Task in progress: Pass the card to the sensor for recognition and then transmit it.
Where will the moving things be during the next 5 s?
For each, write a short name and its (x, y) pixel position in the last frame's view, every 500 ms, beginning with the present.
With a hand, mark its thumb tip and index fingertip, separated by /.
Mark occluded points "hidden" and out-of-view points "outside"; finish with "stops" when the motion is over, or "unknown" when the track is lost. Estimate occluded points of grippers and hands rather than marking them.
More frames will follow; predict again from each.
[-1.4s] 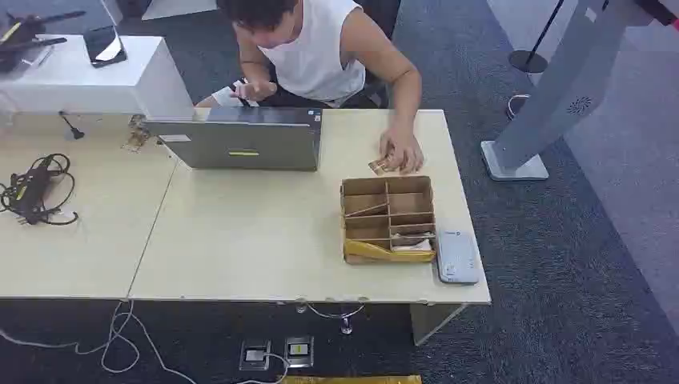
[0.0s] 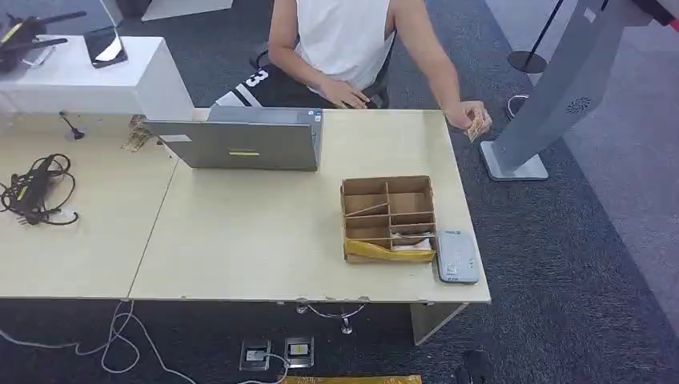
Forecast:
orange patterned card: (474, 128) (486, 124) (497, 119) (498, 105) (499, 74) hidden hidden (402, 174) (407, 182) (413, 189) (432, 193)
black smartphone: (108, 46) (108, 46) (108, 46) (108, 46) (108, 46) (108, 46) (108, 46) (108, 45) (109, 45) (110, 44) (184, 44)
human hand on the left: (359, 92)/(368, 103) (359, 93)/(369, 103) (359, 94)/(370, 104) (360, 94)/(369, 104) (360, 95)/(370, 104) (360, 95)/(370, 104) (359, 95)/(370, 104) (340, 90)/(346, 98) (249, 64)/(231, 68) (158, 38)/(116, 38) (207, 36)/(172, 38)
human hand on the right: (468, 126)/(478, 123) (479, 118)/(489, 114) (491, 109)/(499, 105) (488, 96)/(495, 91) (467, 78)/(478, 73) (399, 128)/(408, 121) (396, 152)/(405, 144) (392, 167)/(400, 159) (385, 144)/(392, 141) (377, 121)/(384, 123) (374, 119)/(380, 124)
robot hand: outside outside (614, 238)/(676, 228) (627, 178)/(670, 159) (571, 155)/(591, 78) (396, 195)/(395, 127) (399, 176)/(401, 125) (403, 162)/(408, 125) (411, 167)/(419, 128) (419, 172)/(429, 132) (438, 177)/(453, 136)

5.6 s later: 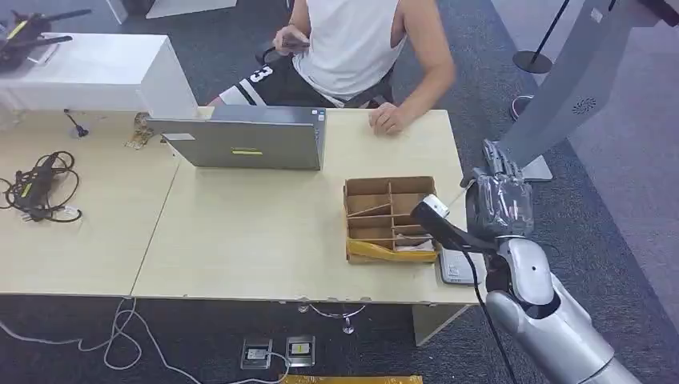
orange patterned card: (458, 195) (458, 212) (446, 242) (438, 257) (438, 254) (442, 244) (454, 229) (466, 214) (480, 236) (473, 249) (463, 254)
black smartphone: (295, 45) (290, 32) (289, 29) (292, 32) (296, 35) (312, 39) (309, 39) stops
human hand on the left: (308, 41)/(290, 48) (303, 35)/(279, 22) (304, 33)/(276, 20) (305, 34)/(279, 22) (307, 35)/(283, 27) (316, 33)/(301, 38) (315, 31)/(311, 41) (314, 30)/(321, 44) stops
human hand on the right: (371, 122)/(377, 129) (369, 124)/(375, 133) (368, 124)/(373, 133) (368, 123)/(373, 132) (357, 100)/(358, 111) (320, 34)/(305, 48) (341, 97)/(336, 107) (362, 159)/(368, 165) (375, 158)/(389, 164) (397, 157)/(406, 164) (403, 158)/(410, 165)
robot hand: (466, 182)/(486, 141) (462, 200)/(482, 161) (451, 233)/(467, 202) (443, 244)/(456, 215) (444, 240)/(456, 213) (448, 231)/(460, 205) (460, 217)/(476, 188) (473, 203)/(492, 171) (486, 227)/(507, 196) (480, 238)/(501, 206) (469, 242)/(489, 211)

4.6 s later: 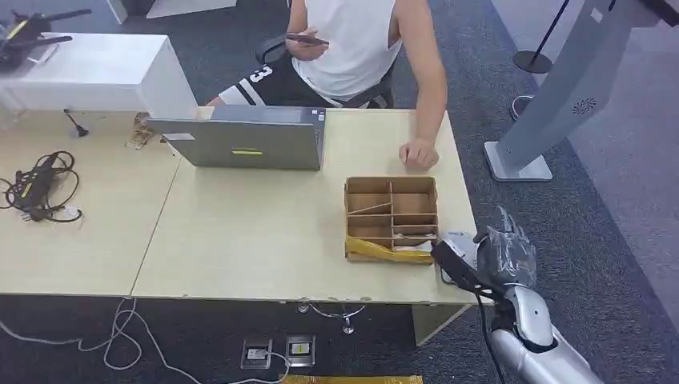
orange patterned card: (471, 250) (462, 254) (454, 254) (452, 238) (450, 221) (427, 155) (399, 122) (370, 99) (342, 76) (318, 76) (311, 75)
black smartphone: (308, 39) (303, 39) (300, 38) (301, 40) (303, 41) (305, 45) (304, 46) (301, 46) (299, 47) (290, 49) (287, 57)
human hand on the left: (315, 31)/(327, 46) (307, 30)/(321, 46) (302, 30)/(316, 47) (303, 31)/(318, 48) (304, 32)/(320, 49) (307, 34)/(324, 50) (306, 36)/(322, 52) (304, 38)/(318, 53) (303, 39)/(314, 54) (290, 38)/(305, 58) (276, 46)/(296, 64)
human hand on the right: (402, 157)/(410, 164) (403, 158)/(411, 165) (404, 159)/(412, 165) (408, 159)/(417, 165) (413, 158)/(421, 165) (404, 122)/(419, 139) (383, 101)/(394, 117) (359, 86)/(365, 98) (336, 72)/(335, 78) (318, 73)/(310, 85) (304, 68)/(291, 82)
robot hand: (477, 239)/(499, 207) (467, 243)/(486, 212) (458, 243)/(476, 213) (456, 226)/(474, 196) (453, 210)/(471, 179) (432, 140)/(452, 97) (406, 136)/(424, 95) (381, 152)/(394, 117) (356, 169)/(364, 139) (338, 234)/(346, 166) (357, 264)/(357, 197)

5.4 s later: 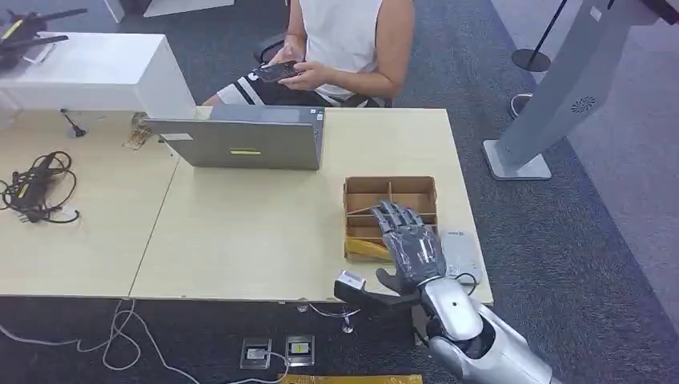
robot hand: (379, 273)/(373, 209) (393, 251)/(389, 192) (400, 247)/(403, 188) (406, 246)/(414, 187) (405, 251)/(412, 191) (401, 257)/(408, 197) (398, 263)/(403, 203) (403, 268)/(408, 208) (408, 262)/(415, 202) (412, 258)/(418, 203) (417, 247)/(422, 221)

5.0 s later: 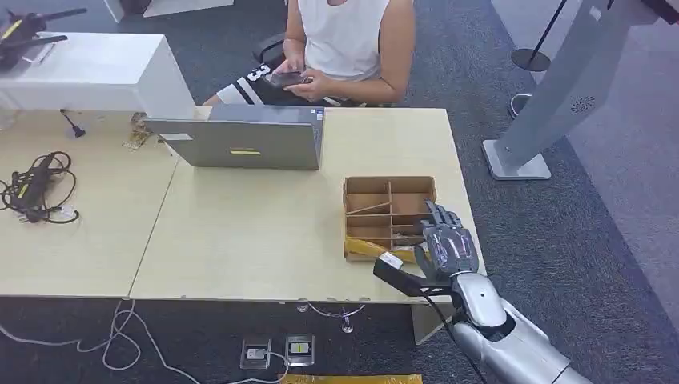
beige card: (414, 237) (410, 236) (408, 221) (412, 189) (406, 171) (401, 153) (403, 149) hidden hidden (414, 159) (410, 157)
human hand on the right: (301, 74)/(283, 88) (301, 73)/(283, 89) (301, 73)/(283, 89) (308, 77)/(292, 91) (339, 88)/(337, 105) (371, 100)/(381, 119) (399, 122)/(404, 139) (405, 129)/(408, 146) (414, 135)/(417, 150) (412, 149)/(405, 159) (407, 151)/(400, 160)
robot hand: (417, 247)/(422, 221) (415, 234)/(419, 223) (413, 218)/(416, 207) (413, 186)/(415, 174) (407, 167)/(408, 154) (400, 148)/(400, 134) (401, 143)/(400, 128) (389, 155)/(386, 119) (394, 154)/(408, 93) (522, 171)/(542, 132) outside

